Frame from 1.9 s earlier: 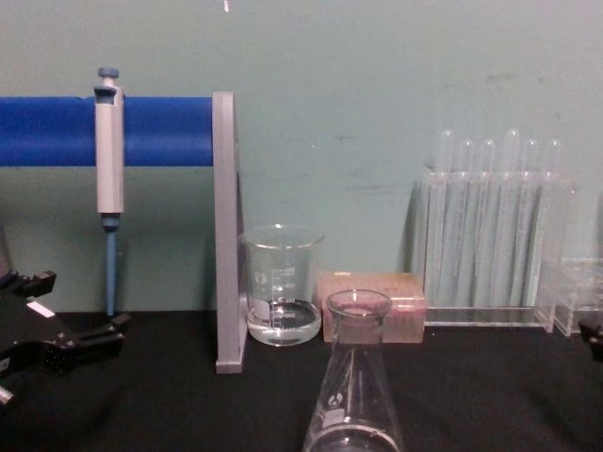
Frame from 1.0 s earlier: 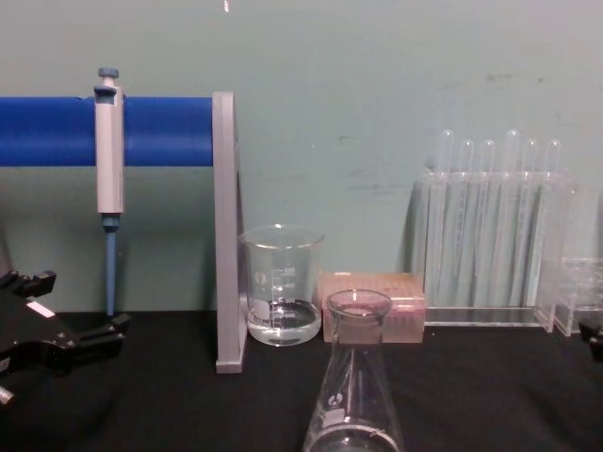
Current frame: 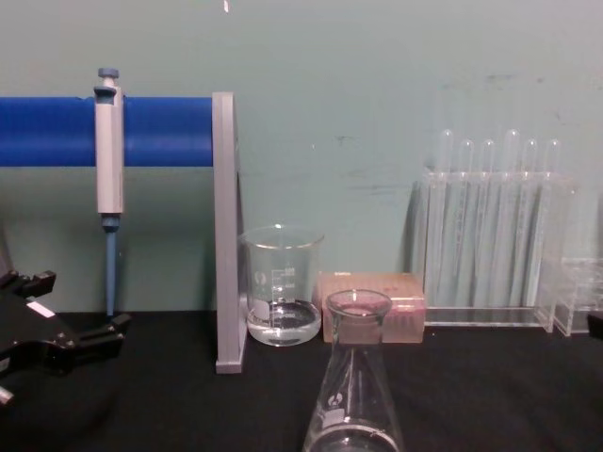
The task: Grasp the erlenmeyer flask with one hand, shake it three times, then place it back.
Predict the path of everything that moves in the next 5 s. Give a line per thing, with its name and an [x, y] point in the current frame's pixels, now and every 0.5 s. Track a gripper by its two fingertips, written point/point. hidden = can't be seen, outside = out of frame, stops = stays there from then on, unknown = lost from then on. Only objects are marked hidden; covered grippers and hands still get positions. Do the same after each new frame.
robot's right gripper: [595, 318]/outside [544, 328]/[601, 285] [479, 336]/[529, 291] [425, 345]/[471, 297] [383, 351]/[427, 300] [344, 351]/[389, 301] [319, 350]/[365, 302] [303, 358]/[350, 310] [302, 360]/[348, 312] [303, 359]/[349, 312] [312, 348]/[339, 320]

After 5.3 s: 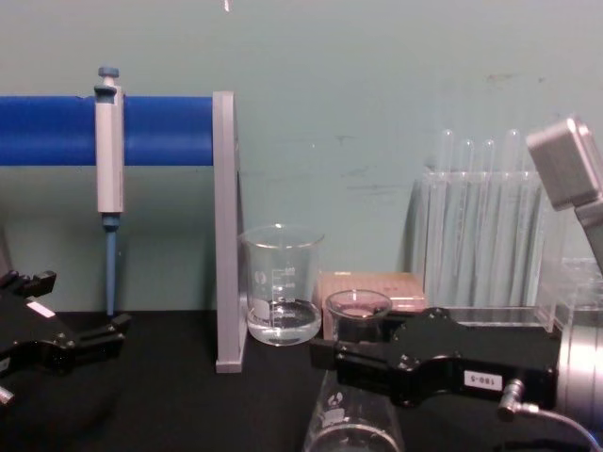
glass erlenmeyer flask: [355, 400] [348, 388] [339, 370] [327, 341] [322, 329] [313, 334] [301, 343] [292, 349] [318, 323] [386, 287] [447, 282]
robot's right gripper: [315, 345]/[336, 323] [315, 343]/[336, 321] [303, 303]/[324, 284] [292, 266]/[314, 247] [289, 256]/[311, 238] [285, 257]/[308, 240] [265, 268]/[286, 247] [252, 276]/[274, 255] [279, 249]/[305, 232] [361, 215]/[390, 204] [434, 212]/[467, 205]

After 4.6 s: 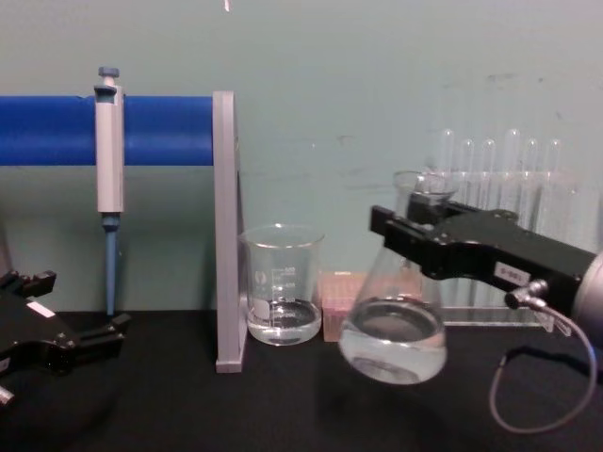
glass erlenmeyer flask: [402, 282] [458, 282] [420, 288] [369, 300] [334, 312] [357, 303] [401, 285] [416, 284] [432, 284] [404, 289] [353, 299]
robot's right gripper: [378, 212]/[409, 202] [438, 213]/[471, 206] [406, 215]/[438, 207] [339, 227]/[370, 214] [290, 242]/[321, 225] [309, 235]/[341, 219] [385, 213]/[418, 202] [444, 214]/[478, 205] [436, 212]/[470, 203] [376, 218]/[408, 208] [319, 225]/[351, 211]

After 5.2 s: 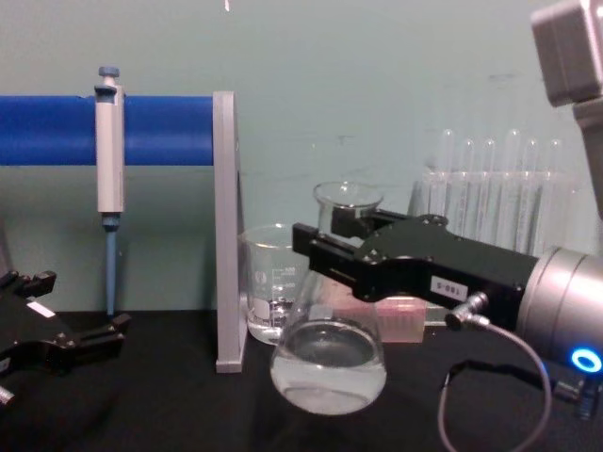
glass erlenmeyer flask: [334, 304] [322, 312] [328, 318] [327, 337] [326, 355] [323, 370] [321, 378] [320, 384] stops
robot's right gripper: [301, 230]/[332, 214] [286, 238]/[317, 221] [291, 247]/[321, 230] [288, 271]/[317, 253] [287, 290]/[314, 272] [285, 307]/[312, 288] [279, 314]/[307, 296] [279, 323]/[306, 304] [279, 330]/[306, 311] [280, 333]/[307, 314] [281, 335]/[308, 315]

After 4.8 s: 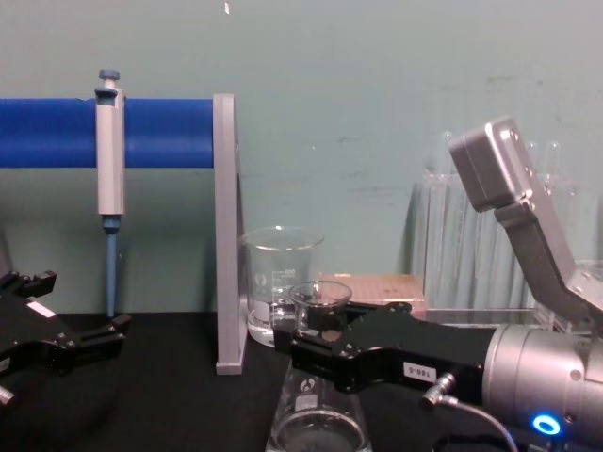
robot's right gripper: [280, 334]/[307, 315] [281, 335]/[308, 316] [268, 352]/[320, 314] [264, 351]/[324, 308] [265, 349]/[324, 307] [274, 349]/[333, 306] [313, 355]/[371, 311] [392, 337]/[451, 300] [430, 295]/[498, 265] [435, 287]/[505, 262] [432, 298]/[502, 274]

